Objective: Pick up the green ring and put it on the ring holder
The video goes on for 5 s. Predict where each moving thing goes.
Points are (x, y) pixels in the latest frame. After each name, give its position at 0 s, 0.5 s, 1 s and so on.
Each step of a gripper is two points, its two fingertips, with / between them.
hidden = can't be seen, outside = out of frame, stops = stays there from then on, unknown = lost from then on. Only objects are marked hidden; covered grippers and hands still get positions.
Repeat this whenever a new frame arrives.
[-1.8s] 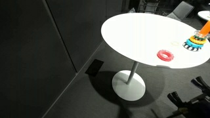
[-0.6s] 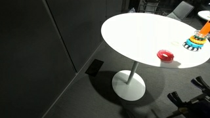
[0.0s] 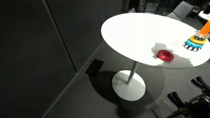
gripper: (205, 15)/(192, 19) (191, 21)/(179, 24) (193, 22)/(180, 25) (192, 22)/(180, 26) (192, 27)/(180, 30) (190, 31)/(177, 34) (183, 34)/(171, 36) (178, 37)/(168, 40) (176, 40)/(167, 43) stops

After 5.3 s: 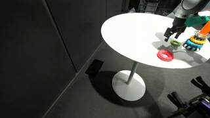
green ring: (175, 43) (175, 43) (175, 43) (175, 43) (175, 43) (175, 43) (172, 44) (174, 40) (181, 30) (189, 21) (200, 12)
gripper: (176, 39)/(166, 41) (174, 35)/(164, 38) (174, 38)/(164, 41) (175, 41)/(165, 43) (175, 42)/(165, 44) (174, 43)/(166, 45) (170, 44)/(168, 45) (172, 41)/(170, 41) (178, 31)/(176, 31) (186, 21)/(184, 22) (196, 13)/(194, 14)

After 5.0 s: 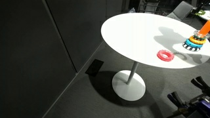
green ring: (200, 12) hidden hidden hidden hidden hidden hidden hidden hidden (203, 32) (203, 32)
gripper: (196, 13)/(194, 14) (209, 17)/(207, 17) outside outside outside outside/(209, 20) outside/(208, 21) outside/(209, 21) outside/(209, 21) outside/(207, 20) outside/(207, 19)

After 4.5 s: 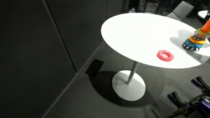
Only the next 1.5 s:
gripper: outside/(207, 20) outside/(207, 19) outside outside

